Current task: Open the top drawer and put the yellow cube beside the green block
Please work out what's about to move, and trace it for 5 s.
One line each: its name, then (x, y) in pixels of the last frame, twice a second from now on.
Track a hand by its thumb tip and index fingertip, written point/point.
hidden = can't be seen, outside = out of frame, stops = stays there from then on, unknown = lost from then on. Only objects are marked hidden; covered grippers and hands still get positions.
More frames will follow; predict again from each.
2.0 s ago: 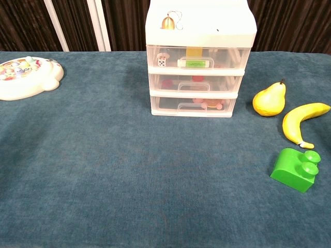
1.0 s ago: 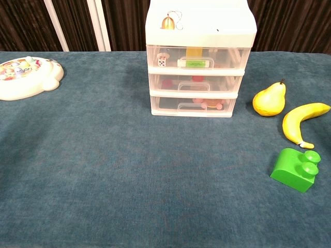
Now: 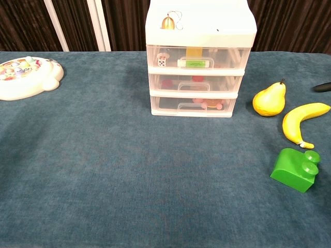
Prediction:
black and silver robot hand: (330, 129)/(314, 89) (260, 119)/(250, 83) (218, 111)/(218, 82) (202, 93)/(205, 67) (202, 88)/(201, 66) (195, 88)/(193, 67) (191, 88)/(188, 68) (189, 84)/(186, 66) (187, 82)/(183, 66) (185, 81)/(181, 65) (184, 83)/(181, 66)

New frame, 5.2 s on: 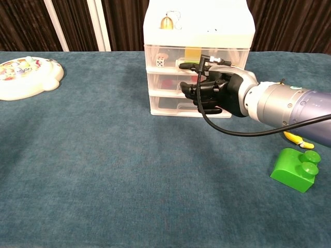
yellow cube: (192, 53) (191, 55) (190, 59) (188, 61) (186, 62) (184, 66) (183, 70) (183, 72) stops
clear plastic drawer: (195, 52) (194, 54) (193, 58) (191, 59) (190, 60) (188, 64) (187, 68) (186, 71) (186, 73) stops
black and silver robot hand: (183, 84)/(180, 66) (181, 86)/(178, 67) (179, 92)/(175, 72) (178, 95)/(172, 74) (177, 96)/(170, 75) (177, 101)/(167, 80) (178, 106)/(166, 85) (179, 111)/(165, 89) (181, 111)/(165, 88) (183, 109)/(165, 85) (194, 97)/(177, 66)

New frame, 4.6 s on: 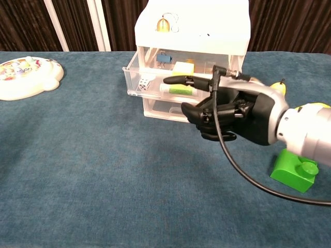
yellow cube: (183, 74) (183, 74) (183, 74) (183, 75) (182, 76) (181, 79) (181, 81) stops
clear plastic drawer: (186, 74) (186, 74) (186, 74) (186, 74) (185, 76) (184, 78) (184, 79) stops
black and silver robot hand: (184, 105)/(165, 81) (196, 94)/(180, 63) (206, 91)/(191, 57) (209, 99)/(193, 70) (207, 107)/(192, 81) (204, 113)/(189, 88) (207, 113)/(190, 90) (209, 103)/(192, 81) (217, 90)/(197, 61) (223, 79)/(189, 43) (211, 78)/(172, 43)

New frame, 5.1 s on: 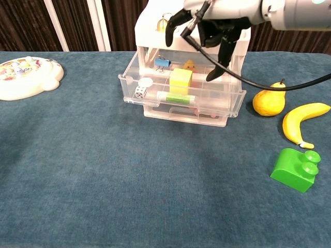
yellow cube: (180, 82) (180, 82) (180, 82) (180, 81) (180, 80) (182, 82) (186, 82) (185, 78) (190, 61) (218, 16) (268, 10)
black and silver robot hand: (208, 79)/(169, 44) (200, 84)/(157, 53) (198, 89)/(161, 65) (197, 92)/(164, 72) (197, 91)/(166, 72) (195, 88)/(172, 72) (197, 87)/(178, 72) (196, 83)/(179, 67) (200, 68)/(185, 49) (229, 22)/(214, 1) (279, 12)/(264, 8)

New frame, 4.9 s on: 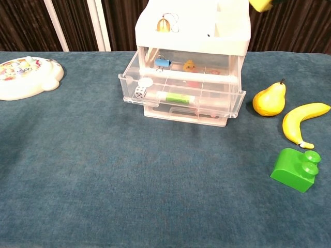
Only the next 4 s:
yellow cube: (263, 0) (288, 48) (305, 94) (297, 120) (288, 136) (282, 141) stops
black and silver robot hand: (274, 2)/(259, 0) (299, 52)/(283, 42) (315, 100)/(300, 83) (306, 126)/(292, 109) (297, 141)/(284, 124) (292, 146)/(276, 129) (302, 143)/(276, 120) outside outside

